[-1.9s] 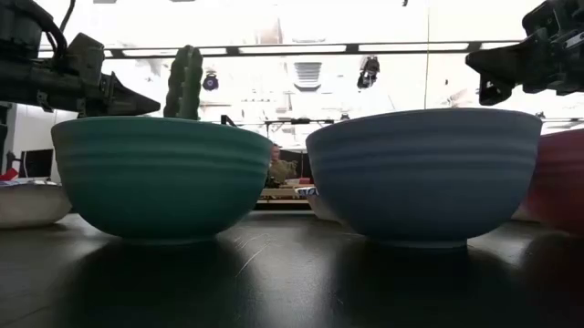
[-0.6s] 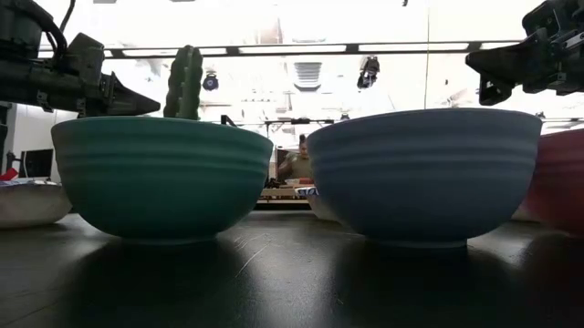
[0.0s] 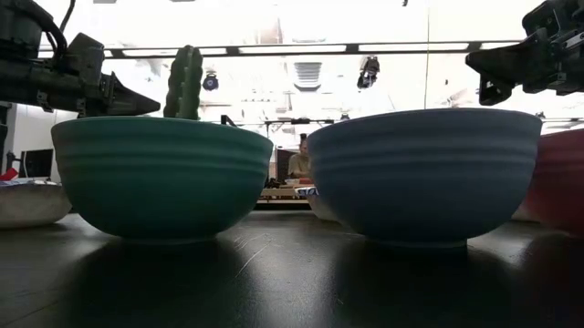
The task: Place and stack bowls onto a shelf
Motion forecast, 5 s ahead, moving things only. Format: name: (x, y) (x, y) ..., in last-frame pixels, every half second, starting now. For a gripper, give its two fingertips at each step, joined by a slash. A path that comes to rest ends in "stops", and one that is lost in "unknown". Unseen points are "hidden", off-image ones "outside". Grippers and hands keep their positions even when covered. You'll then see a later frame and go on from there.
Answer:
left gripper: (160, 108)/(160, 104) (160, 108)/(160, 104) (160, 108)/(160, 104) (160, 108)/(160, 104) (160, 108)/(160, 104) (156, 79)/(156, 75) (148, 38)/(148, 34) (154, 19)/(154, 15) (154, 40)/(155, 37) (113, 101)/(119, 99) (95, 154)/(105, 154)
right gripper: (465, 58)/(466, 62) (465, 58)/(466, 62) (465, 58)/(466, 62) (465, 58)/(466, 62) (465, 58)/(466, 62) (465, 40)/(464, 45) (464, 13)/(462, 17) (458, 0)/(458, 2) (452, 0)/(453, 1) (451, 1)/(451, 5) (451, 5)/(450, 11)

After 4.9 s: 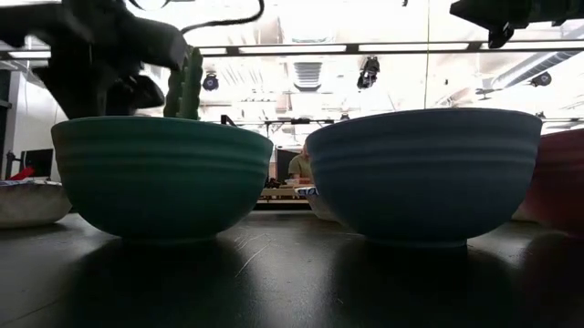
white paper bowl with blue pattern: hidden hidden hidden hidden (284, 81) (286, 133) (286, 161) (285, 173) (284, 179) stops
left gripper: (91, 146)/(99, 146) (109, 186)/(130, 185) (130, 193)/(135, 193) (192, 110)/(197, 108) (247, 55)/(251, 52) (268, 117)/(273, 115) (272, 143)/(277, 141) (265, 146)/(269, 144) (266, 114)/(271, 112) (247, 50)/(252, 47) (222, 37)/(228, 32)
right gripper: (451, 5)/(450, 11) (451, 5)/(450, 11) (451, 5)/(450, 11) (451, 8)/(450, 13) (451, 10)/(450, 15) (451, 13)/(450, 18) (451, 15)/(450, 21) (450, 17)/(449, 23) (445, 9)/(445, 12) (420, 13)/(421, 16) (421, 36)/(428, 41)

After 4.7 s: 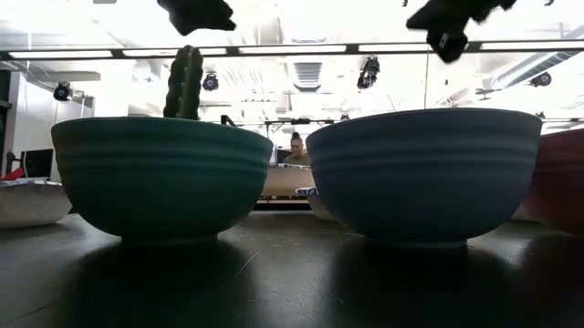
pink plastic bowl: (577, 181) (577, 181) (577, 181) (577, 181) (577, 181) (577, 181) (577, 181) (527, 153) (444, 106) hidden hidden
blue plastic bowl: (423, 176) (423, 176) (423, 176) (423, 176) (423, 176) (423, 176) (423, 176) (413, 176) (395, 177) stops
left gripper: (229, 30)/(235, 26) (218, 41)/(223, 36) (220, 48)/(224, 42) (221, 53)/(225, 46) (221, 54)/(225, 47) (221, 54)/(225, 47) (221, 54)/(225, 47) (222, 56)/(227, 49) (224, 60)/(229, 52) stops
right gripper: (407, 22)/(408, 27) (430, 46)/(441, 50) (438, 71)/(449, 73) (465, 89)/(475, 91) (511, 100)/(519, 101) (518, 121)/(529, 121) (525, 143)/(538, 141) (493, 126)/(505, 125) (436, 85)/(444, 83) (409, 104)/(416, 104) (391, 139)/(397, 140)

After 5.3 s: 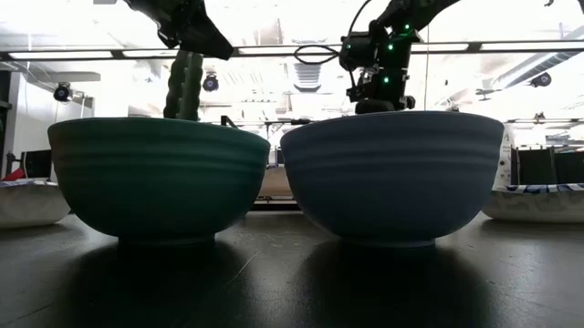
white paper bowl with blue pattern: (20, 204) (20, 204) (20, 204) (20, 204) (20, 204) (20, 204) (20, 204) (21, 203) (23, 196) (26, 190) (69, 171)
left gripper: (227, 60)/(234, 51) (227, 60)/(234, 51) (227, 60)/(234, 51) (223, 66)/(230, 56) (214, 81)/(221, 68) (185, 103)/(193, 93) (121, 137)/(133, 137) (70, 169)/(88, 168) (66, 169)/(79, 167) (63, 168)/(71, 166) (95, 153)/(101, 151)
right gripper: (380, 159)/(386, 161) (374, 146)/(383, 149) (392, 125)/(401, 128) (393, 146)/(401, 149) (392, 110)/(398, 113) (382, 75)/(385, 79) stops

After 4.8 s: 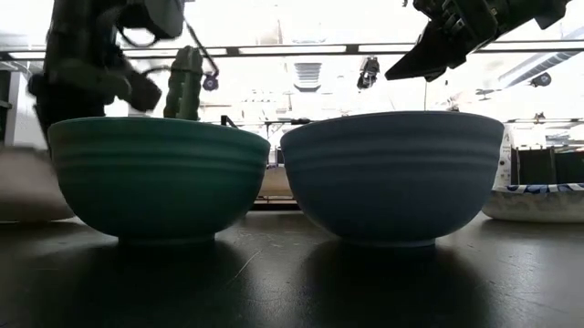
white paper bowl with blue pattern: (27, 186) (132, 148) (237, 109) (280, 107) (283, 128) (285, 147) (286, 152) (286, 158) (286, 169) (286, 175) (286, 175)
left gripper: (60, 168)/(66, 166) (148, 132)/(154, 130) (237, 96)/(241, 94) (273, 86)/(277, 83) (274, 93)/(278, 90) (275, 100)/(280, 98) (278, 109)/(282, 107) (278, 141)/(284, 138) (277, 150)/(282, 147) (271, 121)/(275, 119) (250, 49)/(255, 45)
right gripper: (384, 75)/(387, 79) (386, 78)/(389, 82) (389, 81)/(391, 85) (390, 82)/(392, 87) (390, 83)/(392, 87) (390, 83)/(392, 87) (390, 83)/(392, 87) (390, 83)/(392, 87) (390, 83)/(392, 87) (390, 88)/(393, 93) (396, 94)/(401, 99)

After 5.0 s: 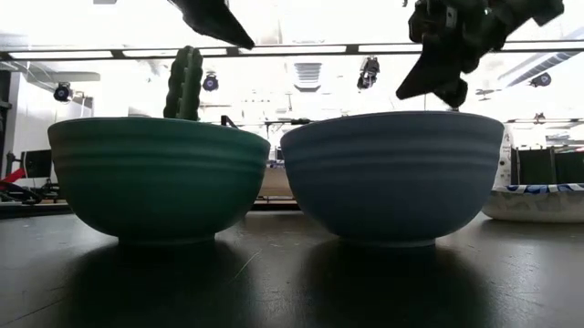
blue plastic bowl: (391, 177) (391, 177) (391, 177) (391, 177) (391, 177) (387, 168) (363, 126) (340, 84) (331, 73) (346, 106) (354, 126)
left gripper: (250, 49)/(255, 45) (232, 59)/(236, 56) (219, 80)/(225, 77) (208, 91)/(214, 87) (213, 87)/(218, 82) (217, 83)/(222, 78) (218, 81)/(224, 76) stops
right gripper: (396, 94)/(401, 99) (410, 72)/(416, 76) (470, 77)/(484, 77) (471, 103)/(498, 117) (458, 129)/(477, 137) (441, 144)/(453, 147) (411, 114)/(421, 118) (381, 85)/(388, 89) (366, 77)/(372, 81) (375, 100)/(379, 102) (380, 114)/(384, 115)

